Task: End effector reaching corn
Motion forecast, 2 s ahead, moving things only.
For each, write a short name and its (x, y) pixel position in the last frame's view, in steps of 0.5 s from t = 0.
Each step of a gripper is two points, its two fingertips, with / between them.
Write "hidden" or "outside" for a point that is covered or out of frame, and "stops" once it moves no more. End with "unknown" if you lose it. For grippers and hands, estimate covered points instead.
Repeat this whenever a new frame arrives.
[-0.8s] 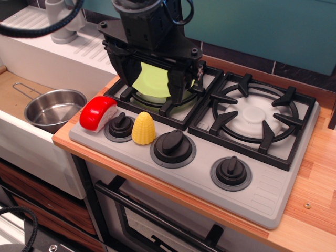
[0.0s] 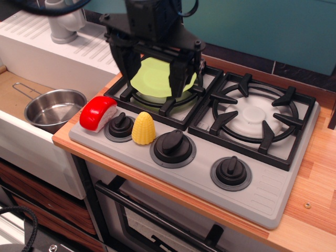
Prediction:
black robot gripper: (130, 80)/(176, 98) (135, 68)/(180, 86) (130, 72)/(173, 90) (129, 86)/(169, 105) (131, 104)/(169, 123)

